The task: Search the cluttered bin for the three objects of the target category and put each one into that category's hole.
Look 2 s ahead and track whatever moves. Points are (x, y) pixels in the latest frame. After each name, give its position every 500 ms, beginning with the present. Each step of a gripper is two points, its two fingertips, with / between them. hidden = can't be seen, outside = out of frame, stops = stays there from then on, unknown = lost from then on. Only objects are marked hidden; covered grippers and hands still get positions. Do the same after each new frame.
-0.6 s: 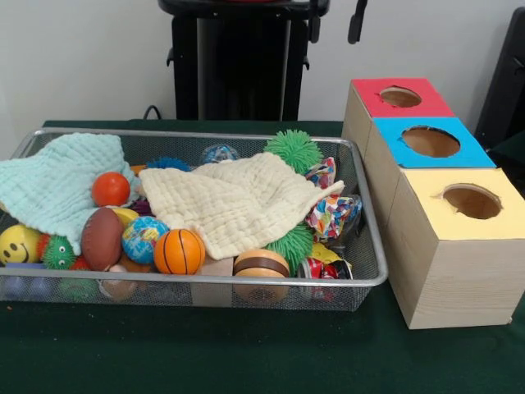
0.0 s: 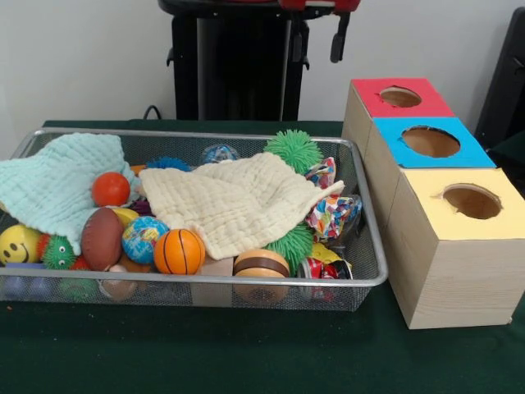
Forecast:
gripper: (329, 59)/(299, 58) (300, 75)/(268, 74) (264, 91)/(231, 89) (234, 112)/(201, 109) (195, 132)/(162, 129)

